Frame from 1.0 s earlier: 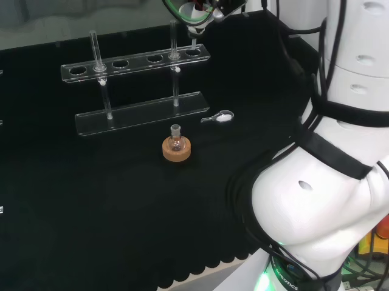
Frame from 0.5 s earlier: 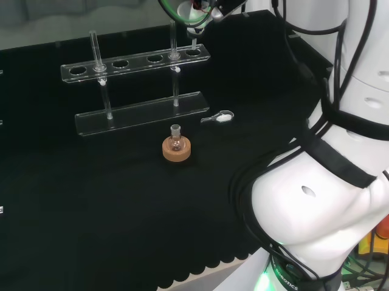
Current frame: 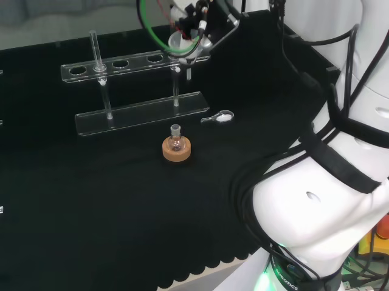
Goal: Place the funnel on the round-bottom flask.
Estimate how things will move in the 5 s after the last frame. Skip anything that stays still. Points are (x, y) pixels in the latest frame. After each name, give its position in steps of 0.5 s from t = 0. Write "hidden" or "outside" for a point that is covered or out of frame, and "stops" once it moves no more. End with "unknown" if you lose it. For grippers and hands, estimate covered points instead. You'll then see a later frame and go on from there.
translucent plastic funnel: (185, 53) (180, 79) (178, 88) (176, 97) (174, 103) (174, 104) (174, 105) (176, 107) (176, 109) (173, 112) (172, 113)
robot's hand: (193, 45) (183, 72) (181, 88) (176, 93) (174, 96) (174, 97) (174, 98) (175, 100) (175, 103) (173, 106) (171, 108)

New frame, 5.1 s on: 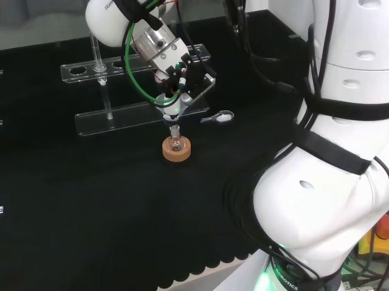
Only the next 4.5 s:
translucent plastic funnel: (172, 113) (173, 114) (174, 115) (174, 116) (174, 116) (174, 117) (175, 119) stops

